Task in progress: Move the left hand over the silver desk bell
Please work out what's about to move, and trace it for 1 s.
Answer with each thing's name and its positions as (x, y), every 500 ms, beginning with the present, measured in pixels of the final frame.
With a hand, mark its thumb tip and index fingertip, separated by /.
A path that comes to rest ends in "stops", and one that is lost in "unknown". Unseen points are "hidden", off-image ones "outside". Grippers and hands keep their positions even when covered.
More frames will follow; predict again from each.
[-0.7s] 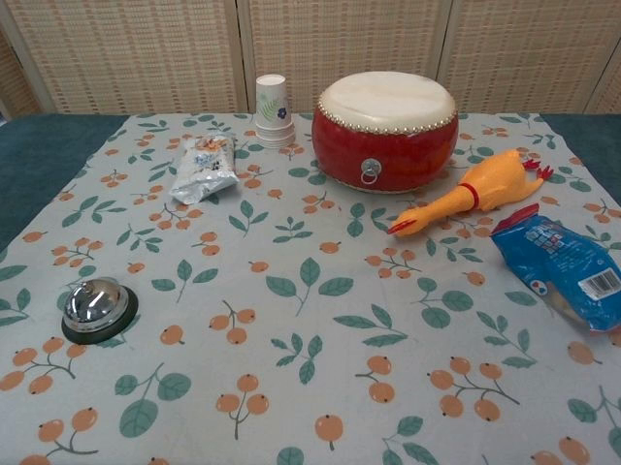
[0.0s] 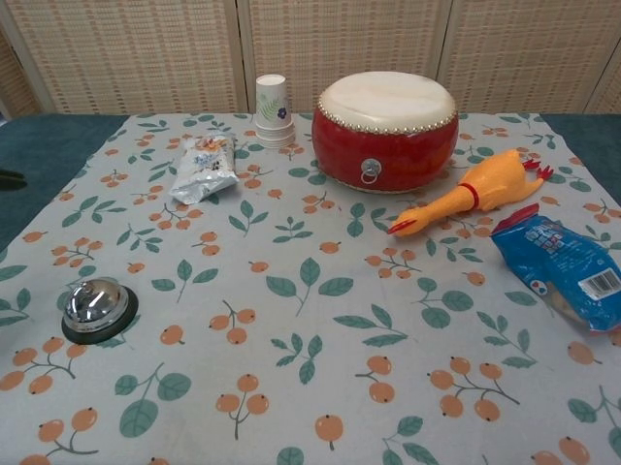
left robot hand: (0, 229)/(25, 184) (45, 272)/(122, 229) (85, 298)/(159, 257)

